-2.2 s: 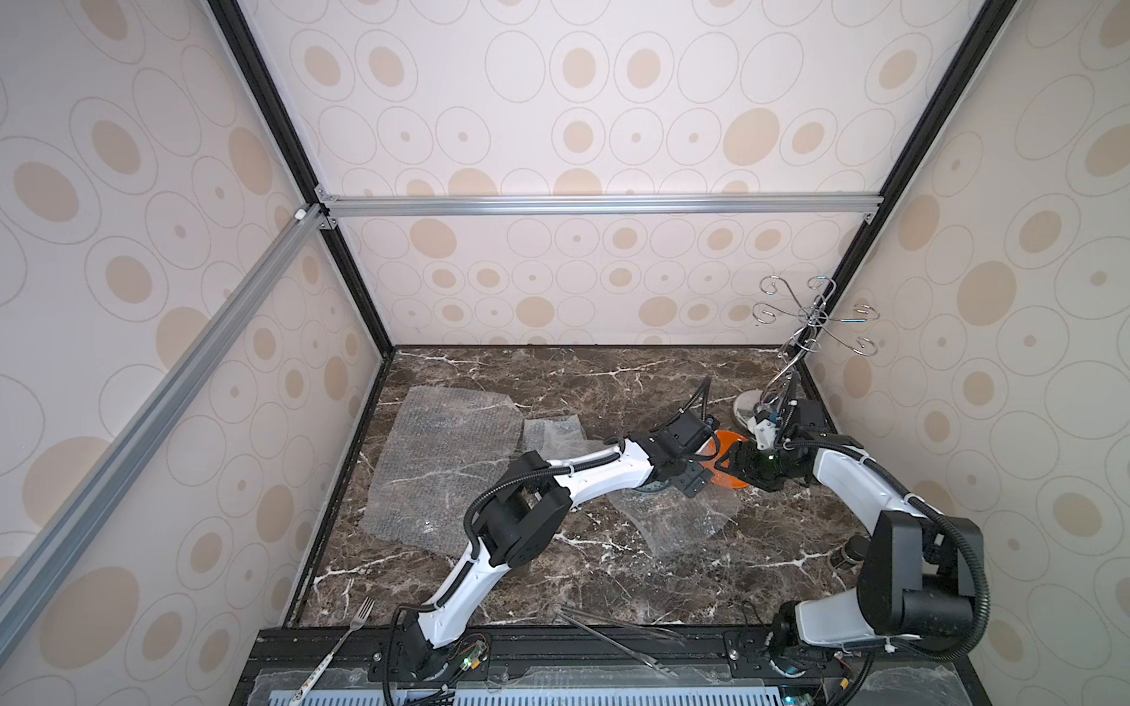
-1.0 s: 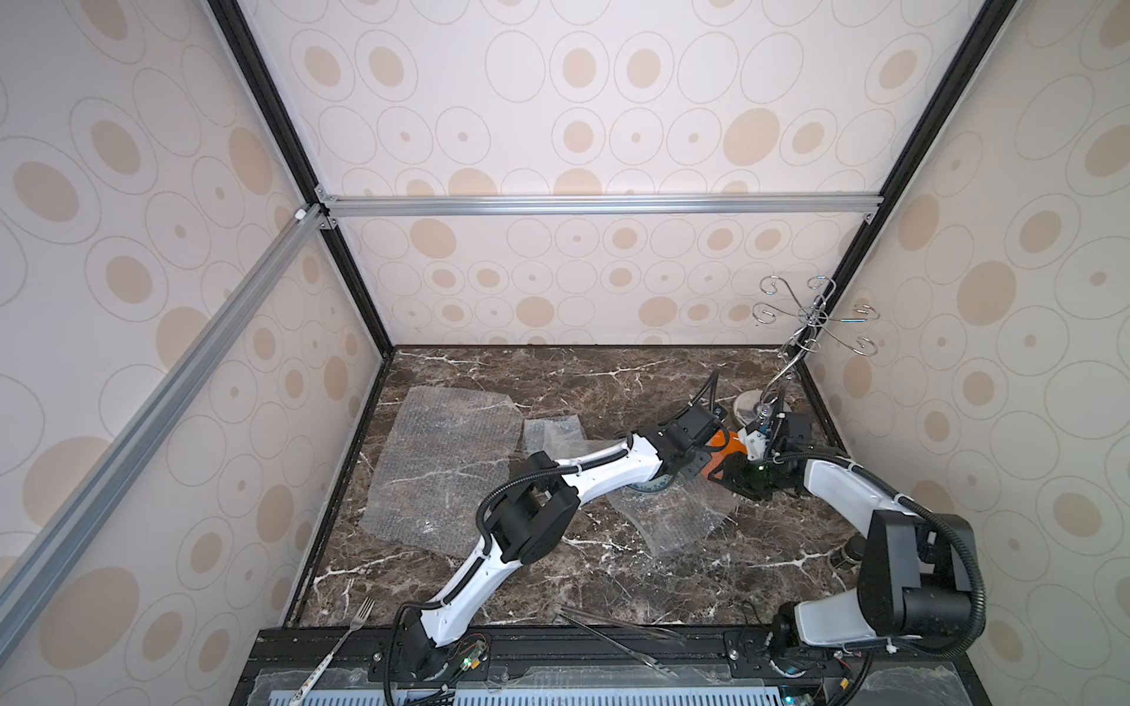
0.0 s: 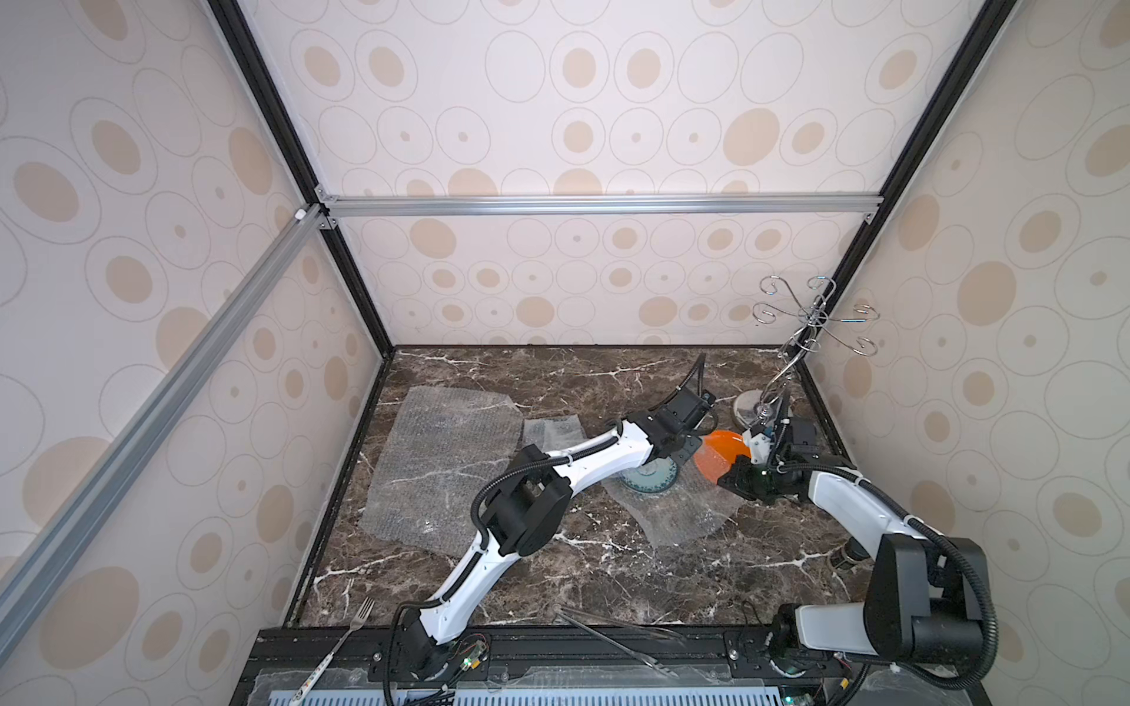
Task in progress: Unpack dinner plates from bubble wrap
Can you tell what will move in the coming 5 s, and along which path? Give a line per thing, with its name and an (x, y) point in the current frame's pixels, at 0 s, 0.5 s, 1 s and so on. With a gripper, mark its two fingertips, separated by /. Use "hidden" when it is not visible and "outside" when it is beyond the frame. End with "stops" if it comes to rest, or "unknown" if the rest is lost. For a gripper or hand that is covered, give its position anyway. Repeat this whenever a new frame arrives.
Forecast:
robot's left gripper: (679, 434)/(680, 435) (674, 408)/(676, 409) (654, 457)/(677, 478) (668, 455)/(702, 485) (675, 443)/(706, 469) (682, 451)/(693, 459) (685, 431)/(686, 432) (678, 430)/(679, 431) (662, 402)/(668, 406) (641, 388)/(656, 398) (616, 365)/(648, 383)
robot's right gripper: (721, 480)/(721, 480) (721, 486)/(721, 486) (721, 483)/(721, 483) (720, 482)/(720, 482) (719, 481)/(719, 481) (719, 481)/(720, 481) (720, 482)/(720, 482) (721, 483)/(721, 483) (723, 490)/(723, 490) (727, 490)/(729, 491) (732, 474)/(747, 482)

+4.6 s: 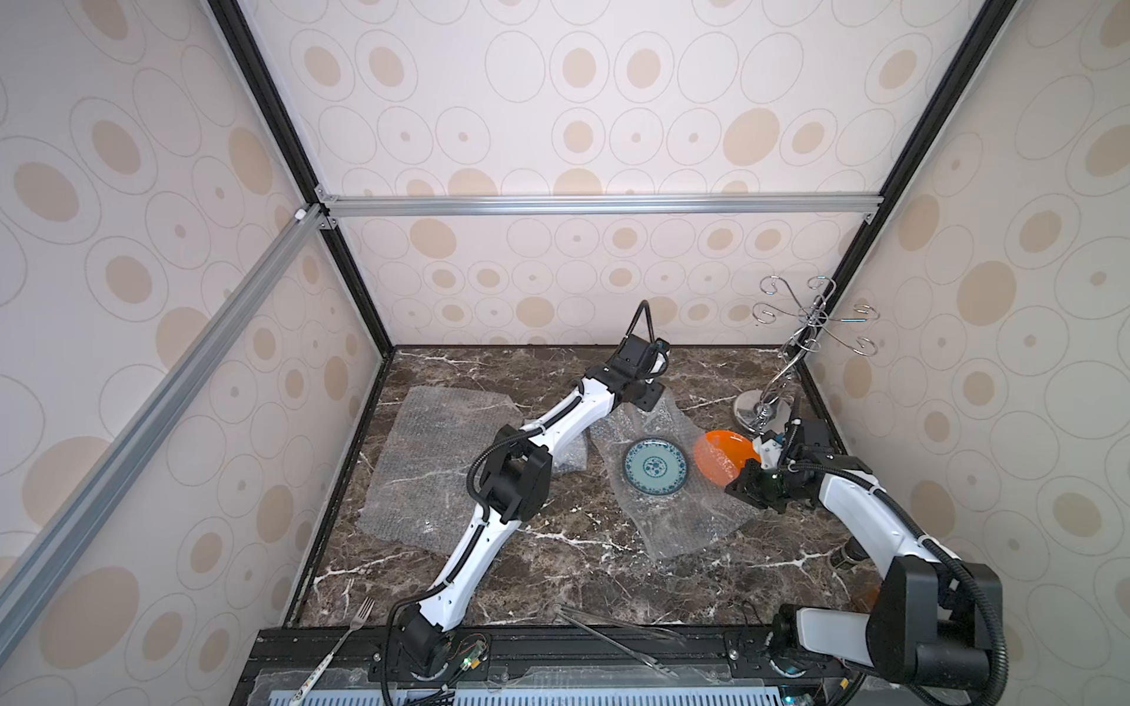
robot's left gripper: (636, 380)/(657, 393) (610, 362)/(644, 380) (590, 357)/(631, 370) (575, 390)/(617, 392) (587, 405)/(626, 404) (591, 390)/(629, 388) (599, 385)/(634, 381) (602, 382)/(636, 377) (603, 379)/(636, 374) stops
robot's right gripper: (728, 488)/(731, 490) (735, 467)/(752, 475) (714, 464)/(735, 471) (693, 476)/(723, 485) (667, 483)/(694, 496) (662, 477)/(689, 491) (664, 484)/(690, 500) (664, 485)/(690, 502) (662, 479)/(685, 494) (663, 478)/(681, 492) (666, 475)/(679, 485)

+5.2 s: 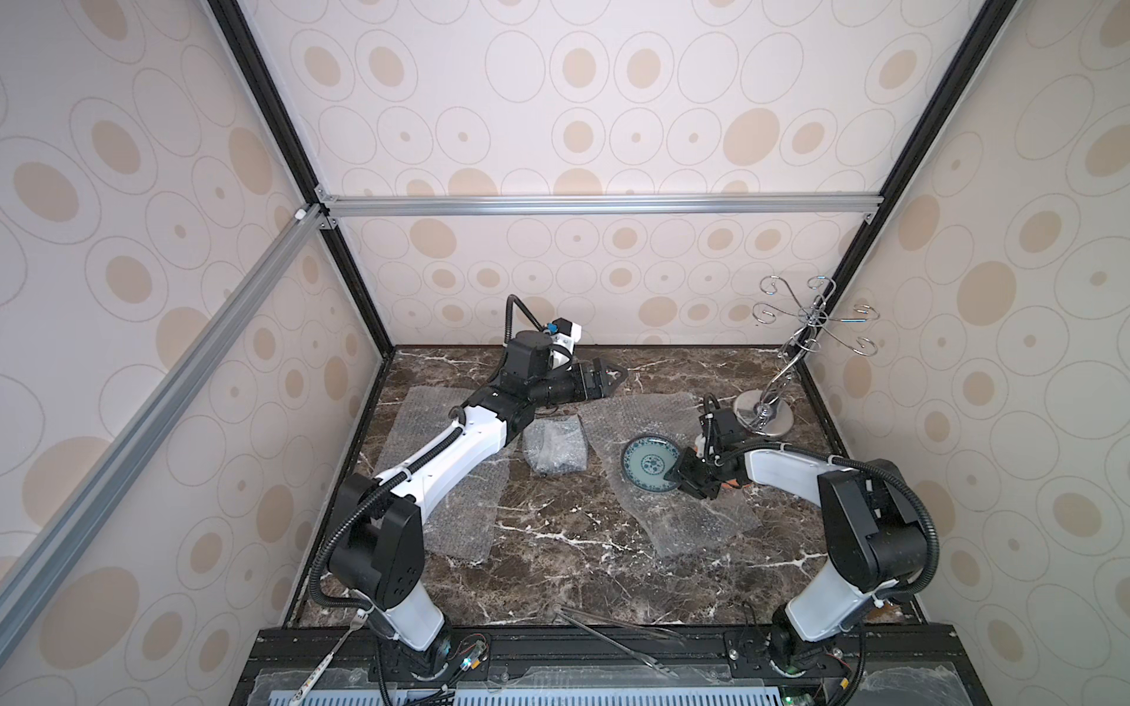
teal patterned plate: (652, 462) (649, 461) (648, 460) (651, 456) (657, 450) (679, 448) (702, 448) (722, 450) stops
clear bubble wrap sheet: (667, 469) (666, 468) (666, 468) (666, 468) (666, 468) (666, 468) (666, 468) (666, 468) (666, 468) (662, 466) (644, 459)
robot's left gripper: (593, 379)/(625, 373) (583, 392)/(616, 387) (579, 393)/(614, 389) (573, 401)/(608, 397) (560, 429)/(596, 424) (572, 464)/(609, 459) (588, 486)/(625, 483) (593, 492)/(629, 488) (610, 485)/(622, 483) (614, 475)/(615, 475) (598, 451)/(599, 451)
robot's right gripper: (666, 475)/(678, 484) (672, 477)/(676, 480) (673, 469)/(675, 471) (676, 469)/(677, 469) (683, 463)/(684, 464) (703, 464)/(704, 465) (731, 466)/(731, 467) (749, 469)/(750, 470) (752, 470)/(752, 471) stops

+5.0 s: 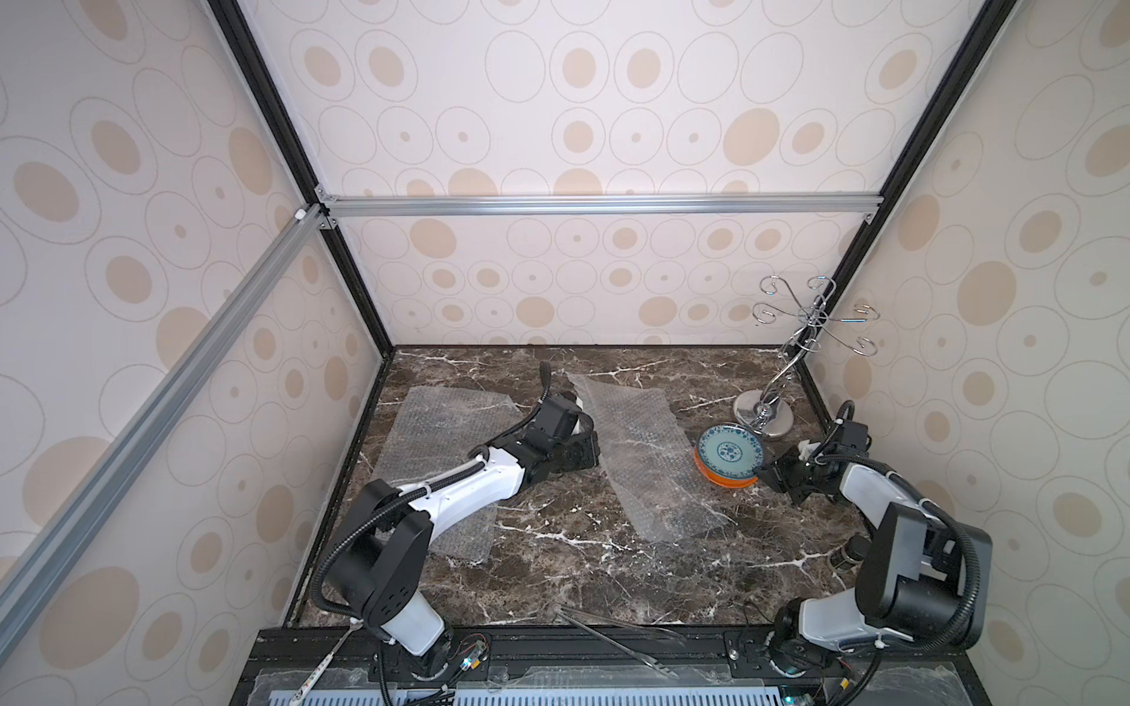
clear bubble wrap sheet: (644, 459) (623, 455) (618, 457) (571, 451) (523, 446) (477, 447) (462, 463) (456, 471) stops
robot's left gripper: (598, 451)/(599, 451) (579, 445)/(581, 444) (574, 444)/(575, 443) (535, 427)/(537, 427) (488, 421)/(489, 421) (432, 418)/(433, 417) (385, 414)/(432, 398) (419, 421)/(458, 400) (441, 426)/(474, 411) (455, 433)/(489, 419) (464, 441)/(481, 434)
robot's right gripper: (759, 469)/(759, 469) (755, 472)/(756, 474) (753, 464)/(765, 479) (755, 462)/(769, 478) (731, 466)/(747, 480) (727, 471)/(744, 485) (711, 483)/(731, 495) (626, 461)/(648, 463) (584, 449)/(606, 448) stops

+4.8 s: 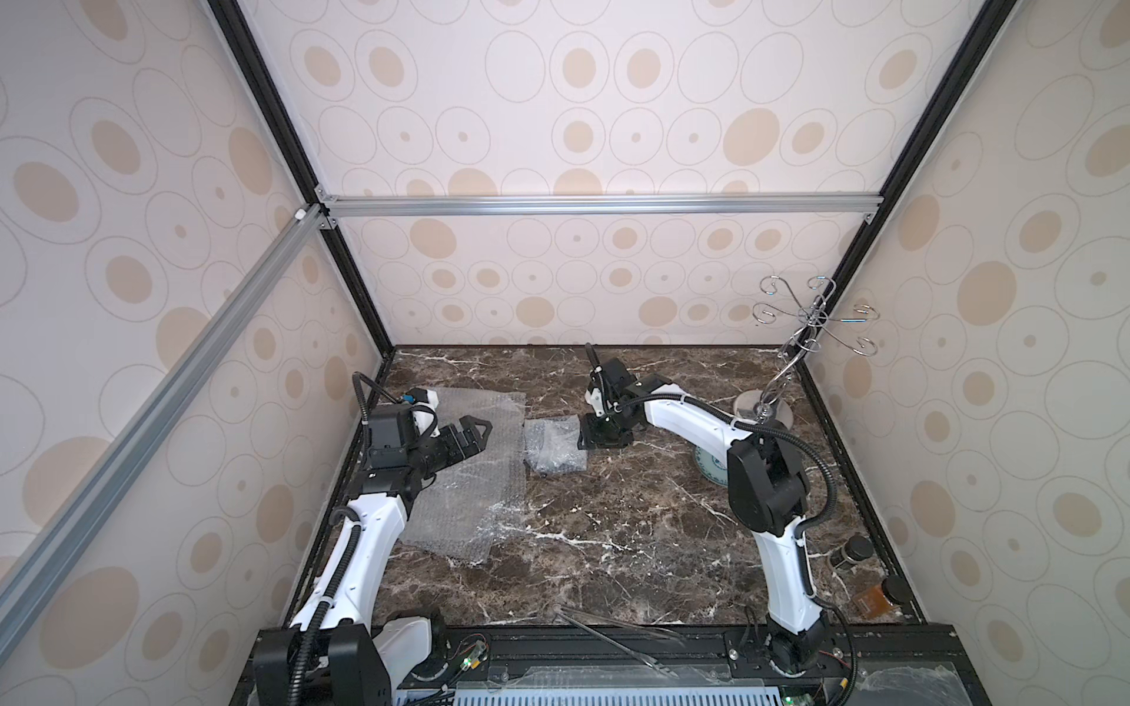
bubble-wrapped plate bundle: (554, 445) (554, 445) (554, 445) (554, 445) (554, 445) (554, 445) (551, 445) (549, 451) (560, 459) (584, 464) (598, 472)
robot's left gripper: (456, 441)/(490, 426) (465, 444)/(499, 429) (476, 450)/(510, 435) (488, 431)/(516, 416) (493, 422)/(519, 409) (494, 421)/(520, 409) (498, 423)/(522, 414) (478, 428)/(509, 416) (468, 431)/(502, 417) (468, 450)/(504, 434) (494, 459)/(533, 448)
robot's right gripper: (578, 444)/(596, 444) (587, 456)/(604, 456) (583, 454)/(600, 454) (575, 447)/(592, 447) (573, 447)/(591, 447) (572, 445)/(588, 446) (568, 450)/(582, 451) (573, 451)/(575, 452) (592, 455)/(593, 455) (620, 466)/(620, 466) (632, 478)/(632, 478)

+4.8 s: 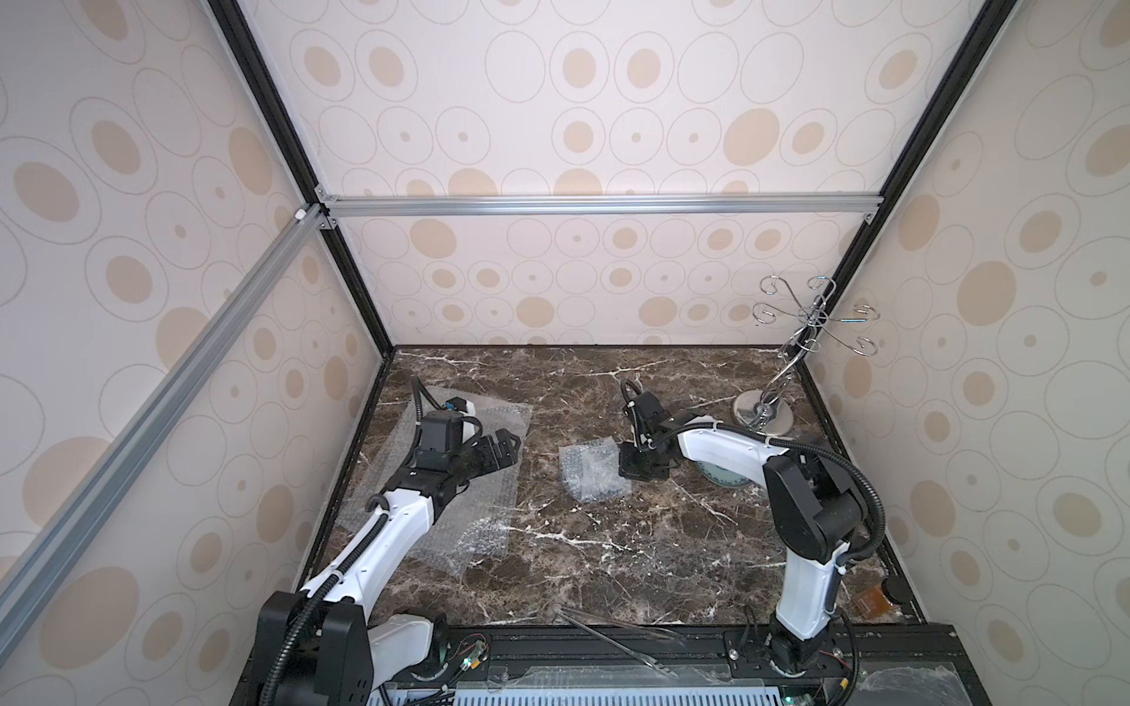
bubble-wrapped plate bundle: (595, 469) (602, 475) (608, 480) (611, 482) stops
robot's left gripper: (481, 454)/(519, 441) (510, 468)/(548, 456) (532, 478)/(570, 466) (547, 494)/(584, 482) (554, 494)/(586, 483) (564, 490)/(590, 481) (571, 489)/(588, 483) (574, 489)/(585, 485) (579, 486)/(584, 484) stops
robot's right gripper: (626, 473)/(626, 473) (638, 483)/(641, 483) (637, 483)/(654, 485) (625, 474)/(649, 472) (615, 485)/(641, 480) (608, 485)/(633, 480) (603, 481)/(627, 475) (602, 483)/(626, 477) (603, 482)/(620, 478) (611, 476)/(611, 476) (625, 467)/(625, 467)

